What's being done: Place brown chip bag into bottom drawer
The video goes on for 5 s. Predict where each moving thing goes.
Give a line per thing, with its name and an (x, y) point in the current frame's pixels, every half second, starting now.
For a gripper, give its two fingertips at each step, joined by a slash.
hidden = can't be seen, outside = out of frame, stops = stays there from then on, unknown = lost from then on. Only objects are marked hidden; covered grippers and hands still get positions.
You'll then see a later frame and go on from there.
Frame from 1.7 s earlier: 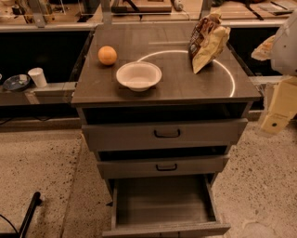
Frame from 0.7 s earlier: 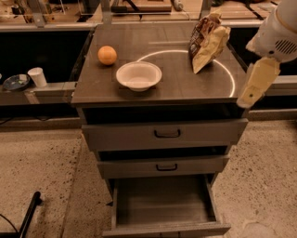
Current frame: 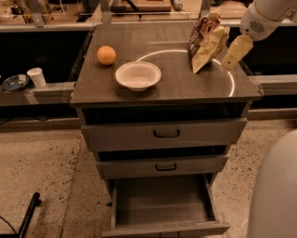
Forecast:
brown chip bag: (208, 43) (208, 43) (208, 43) (208, 43) (208, 43) (208, 43) (210, 41) (210, 32) (197, 21) (183, 15) (169, 13)
robot gripper: (226, 69)/(223, 65) (219, 39)/(216, 36) (211, 24)/(209, 20) (205, 22)/(204, 17) (204, 32)/(204, 25) (203, 42)/(204, 33) (210, 40)/(210, 33) (217, 23)/(217, 20) (209, 7)/(209, 5) (196, 1)/(196, 0) (183, 1)/(183, 0)

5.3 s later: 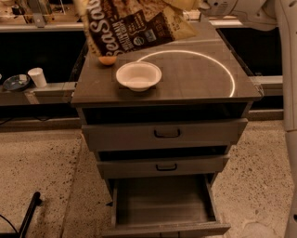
brown chip bag: (133, 20) (129, 45) (168, 87) (198, 108) (215, 119) (221, 128) (218, 133) (208, 167) (202, 179) (188, 187) (172, 198)
robot gripper: (165, 1)/(165, 0) (153, 19)/(152, 16) (166, 63)/(164, 60) (187, 90)/(185, 88) (201, 108)/(199, 106) (207, 121)/(205, 119) (204, 128)/(202, 126) (200, 165)/(197, 164) (198, 180)/(195, 178) (191, 182)/(189, 180) (176, 189)/(174, 187)

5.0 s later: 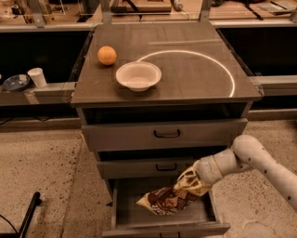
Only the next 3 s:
brown chip bag: (172, 198) (166, 200) (155, 205) (148, 207) (142, 207) (142, 207) (145, 212)
robot gripper: (176, 189)/(174, 187) (164, 195)/(163, 192) (153, 200)/(151, 198) (144, 201)/(143, 199) (138, 203)/(137, 201) (138, 203)/(137, 201) (147, 208)/(142, 195)

